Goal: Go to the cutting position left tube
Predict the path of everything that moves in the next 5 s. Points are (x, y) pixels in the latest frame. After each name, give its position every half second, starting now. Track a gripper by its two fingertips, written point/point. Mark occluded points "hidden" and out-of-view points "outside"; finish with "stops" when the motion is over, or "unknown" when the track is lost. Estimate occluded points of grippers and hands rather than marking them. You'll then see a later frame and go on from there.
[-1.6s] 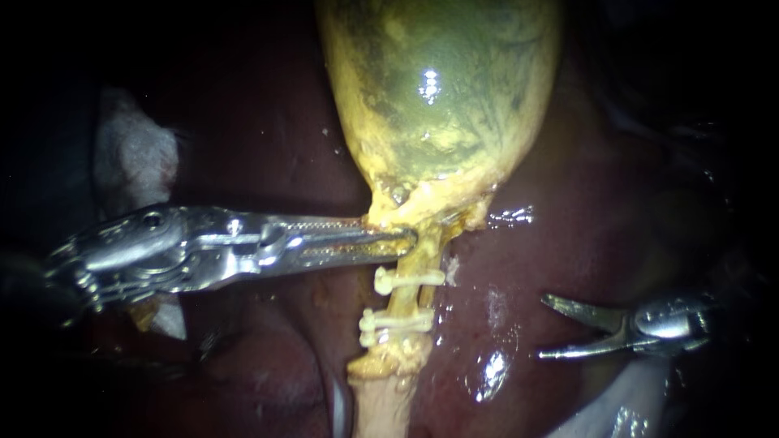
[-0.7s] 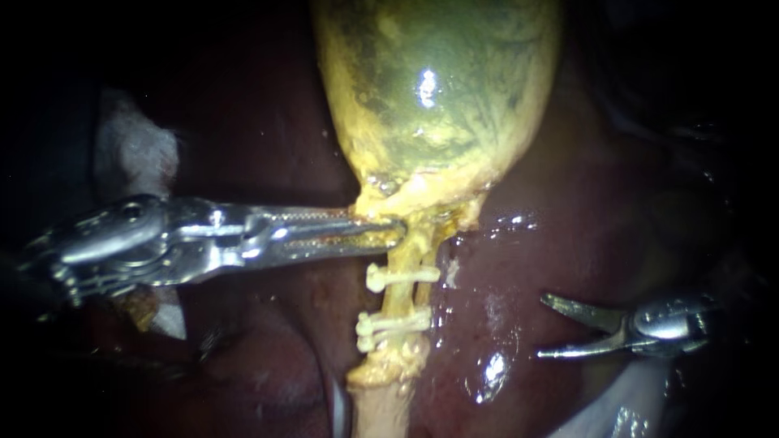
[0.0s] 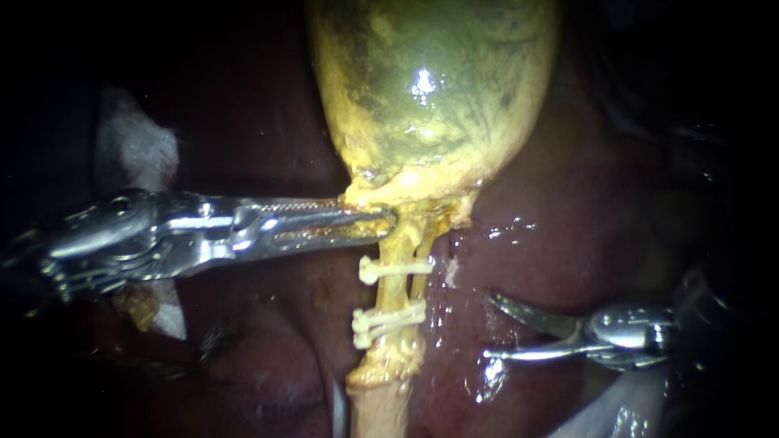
right gripper: (489, 296)/(482, 354) (456, 288)/(444, 340) (422, 280)/(407, 326) (411, 273)/(392, 313) (403, 273)/(378, 306) (394, 275)/(366, 305) (388, 276)/(358, 305) (379, 272)/(348, 302) (362, 283)/(349, 298) (358, 280)/(351, 290) (364, 274)/(358, 281)

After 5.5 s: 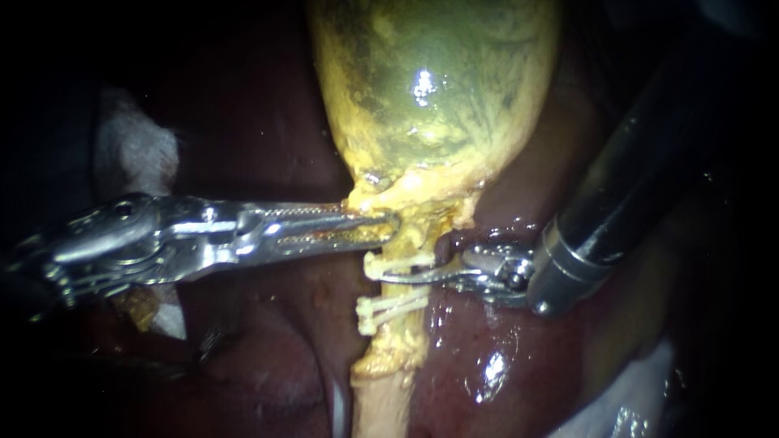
yellowish duct with white clips: (394, 311) (397, 313) (398, 316) (391, 319) (389, 318) (384, 319) (384, 314) (393, 312) (394, 320) (390, 323) (381, 320)
right gripper: (387, 268)/(381, 276) (391, 272)/(384, 281) (392, 275)/(380, 289) (379, 273)/(353, 305) (368, 270)/(341, 304) (348, 279)/(334, 300) (345, 279)/(342, 288) (360, 279)/(357, 287) (369, 277)/(354, 305) (360, 271)/(337, 312) (343, 274)/(327, 305)

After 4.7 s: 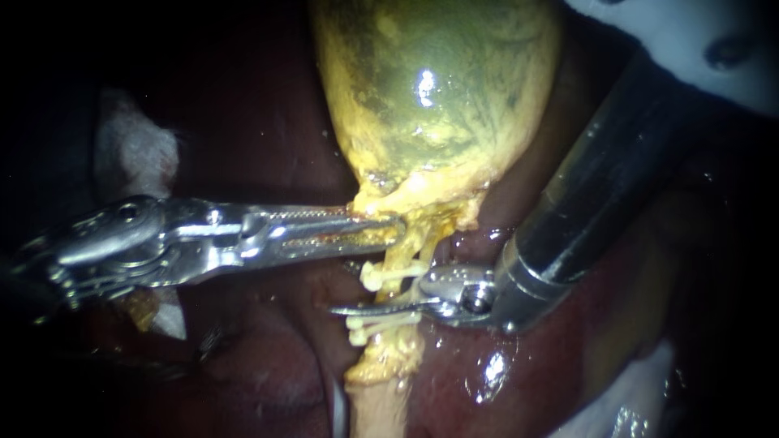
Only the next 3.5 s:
yellowish duct with white clips: (388, 322) (375, 319) (374, 314) (378, 315) (379, 319) (388, 322) stops
right gripper: (352, 269)/(330, 310) (337, 278)/(325, 301) (336, 282)/(329, 293) (338, 288)/(332, 297) (336, 287)/(327, 305) (343, 266)/(327, 306) (332, 265)/(314, 310) (324, 277)/(317, 293)

